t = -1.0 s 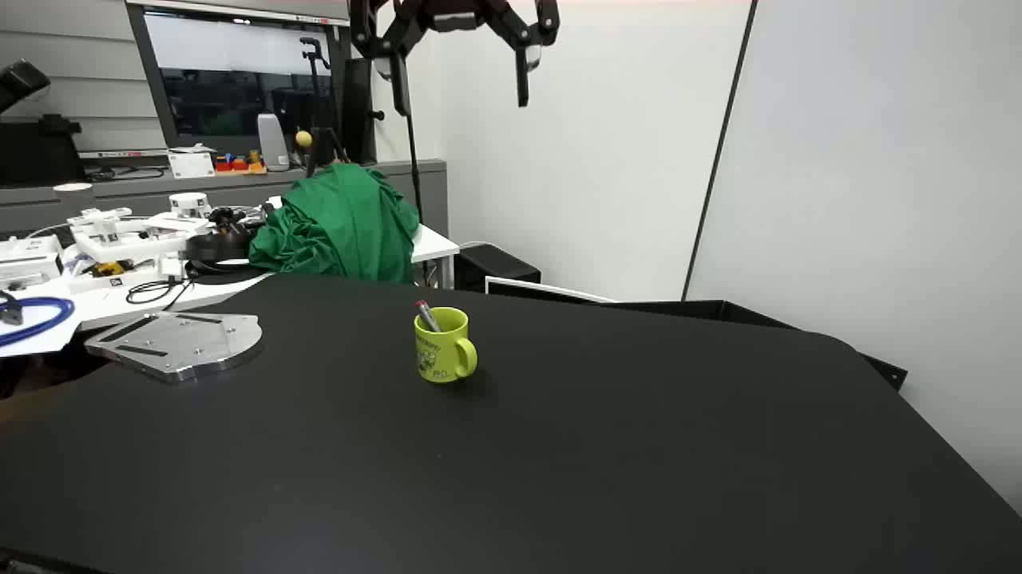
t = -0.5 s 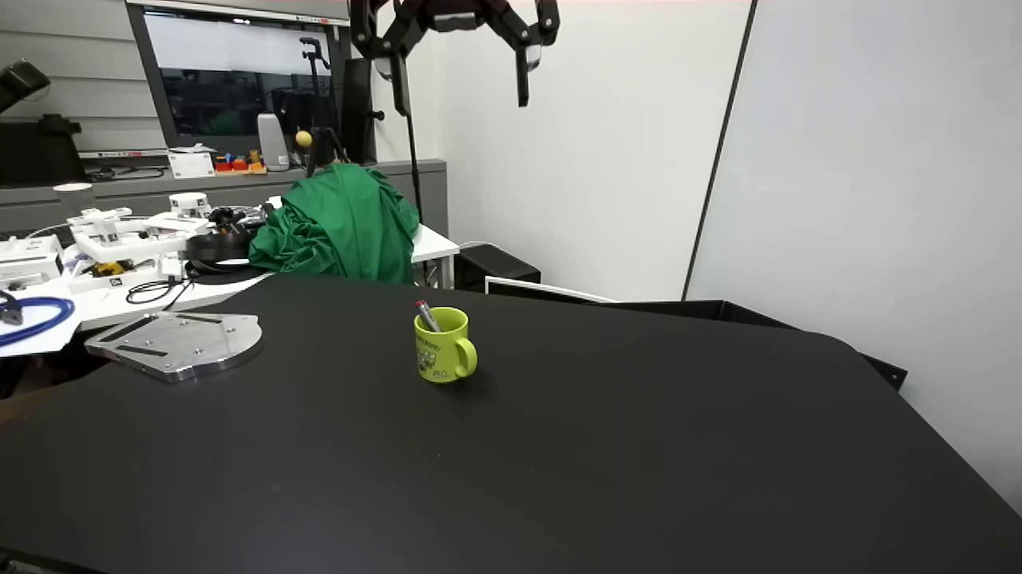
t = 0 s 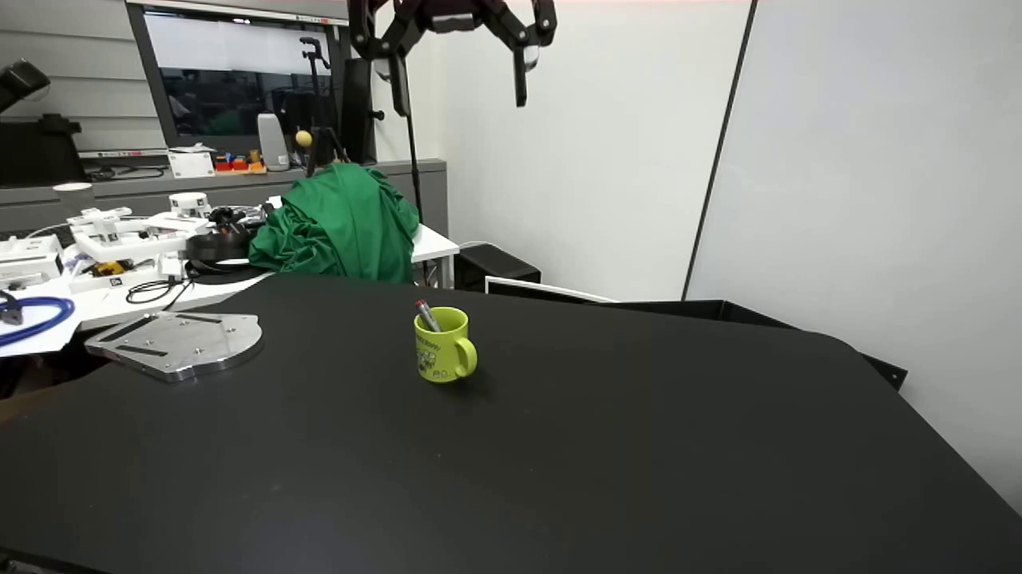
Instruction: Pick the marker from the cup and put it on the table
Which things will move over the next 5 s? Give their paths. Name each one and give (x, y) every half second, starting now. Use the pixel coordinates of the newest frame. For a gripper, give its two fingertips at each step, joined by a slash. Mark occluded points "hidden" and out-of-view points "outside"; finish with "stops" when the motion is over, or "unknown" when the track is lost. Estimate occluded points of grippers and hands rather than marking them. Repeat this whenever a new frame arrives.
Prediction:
gray marker with red cap: (439, 333) (439, 333) (439, 333) (439, 333) (439, 333) (439, 333) (439, 333) (439, 333) (439, 333) (439, 321) (438, 293)
gripper: (519, 101)/(411, 112) (480, 87)/(403, 109) (463, 121)/(411, 149) (474, 178)/(434, 206) (460, 218)/(417, 244) (456, 258)/(413, 283) (437, 275)/(394, 299) (430, 283)/(387, 307) (437, 289)/(394, 312) (433, 303)/(407, 316) (426, 305)/(415, 310)

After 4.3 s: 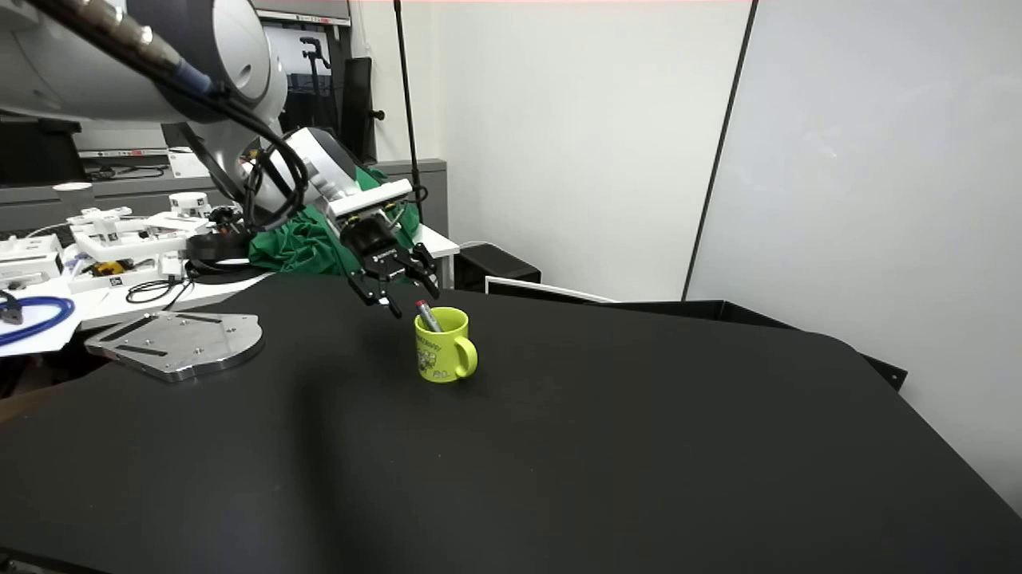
gray marker with red cap: (439, 333) (438, 306) (437, 279) (439, 249) (510, 222) (568, 273) (578, 340) (568, 396) (576, 446) (578, 474) (583, 475)
gripper: (436, 296)/(401, 315) (427, 307)/(414, 313) (426, 294)/(414, 299) (426, 217)/(413, 222) (502, 172)/(488, 176) (580, 229)/(563, 231) (583, 301)/(565, 302) (575, 351)/(558, 350) (585, 405)/(568, 403) (593, 407)/(559, 402) (596, 298)/(536, 296)

